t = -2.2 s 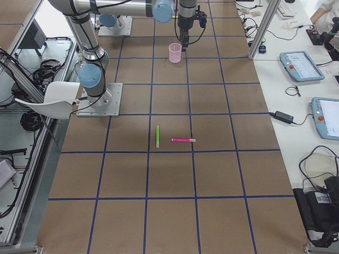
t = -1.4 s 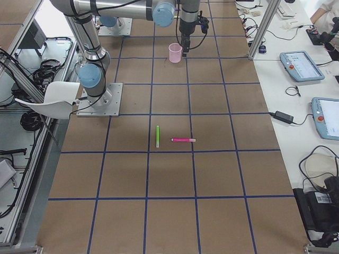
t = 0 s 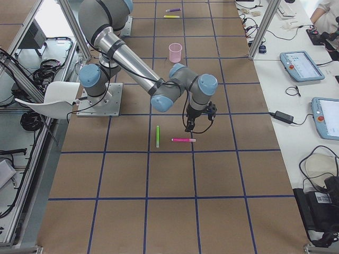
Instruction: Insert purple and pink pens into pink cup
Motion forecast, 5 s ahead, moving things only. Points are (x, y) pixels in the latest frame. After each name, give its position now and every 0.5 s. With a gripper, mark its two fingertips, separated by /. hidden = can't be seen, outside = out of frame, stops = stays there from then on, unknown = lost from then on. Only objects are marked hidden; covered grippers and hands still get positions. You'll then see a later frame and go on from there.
pink pen: (183, 140) (183, 140) (183, 140) (183, 140) (188, 130) (194, 117) (196, 98) (186, 62) (179, 41) (176, 43) hidden
robot's left gripper: outside outside outside/(182, 3) (179, 3)/(182, 8) (178, 6)/(181, 10) (178, 8)/(180, 11) (178, 8)/(179, 9) (181, 2)/(182, 3) outside outside outside
robot's right gripper: (188, 117)/(187, 130) (182, 131)/(182, 145) (179, 133)/(179, 146) (180, 136)/(179, 147) (179, 140)/(179, 143) (187, 132)/(187, 135) (194, 92)/(193, 94) (184, 48)/(183, 51) (170, 30)/(168, 32) (165, 30)/(163, 32) (169, 34)/(167, 36)

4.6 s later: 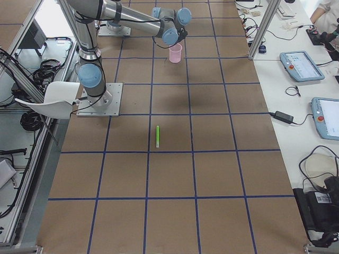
purple pen: hidden hidden (191, 3) (191, 5) (191, 6) (189, 18) (187, 30) (182, 40) (179, 42) (178, 45) (177, 49)
robot's left gripper: outside outside outside/(199, 0) outside/(199, 1) (198, 1)/(199, 3) (201, 9)/(202, 11) (196, 22)/(197, 23) (190, 30)/(191, 31) (185, 34)/(187, 35) (184, 35)/(185, 37) (183, 38)/(184, 40)
robot's right gripper: (166, 31)/(164, 33) (170, 36)/(168, 37) (170, 39)/(168, 41) (172, 40)/(169, 42) (186, 39)/(178, 48) (195, 48)/(188, 59) (195, 46)/(192, 57) (190, 41)/(189, 51) (190, 43)/(189, 53) (190, 43)/(190, 53) (194, 41)/(194, 52)

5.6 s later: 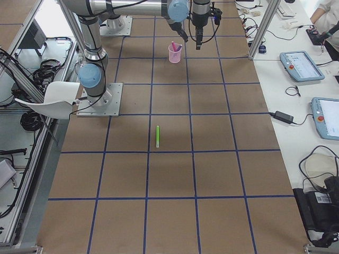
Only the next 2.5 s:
robot's left gripper: (181, 34)/(187, 40) (186, 21)/(190, 29) (188, 4)/(193, 11) outside/(183, 0) outside outside
robot's right gripper: (198, 39)/(198, 49) (198, 39)/(198, 49) (195, 39)/(195, 49) (191, 37)/(191, 48) stops

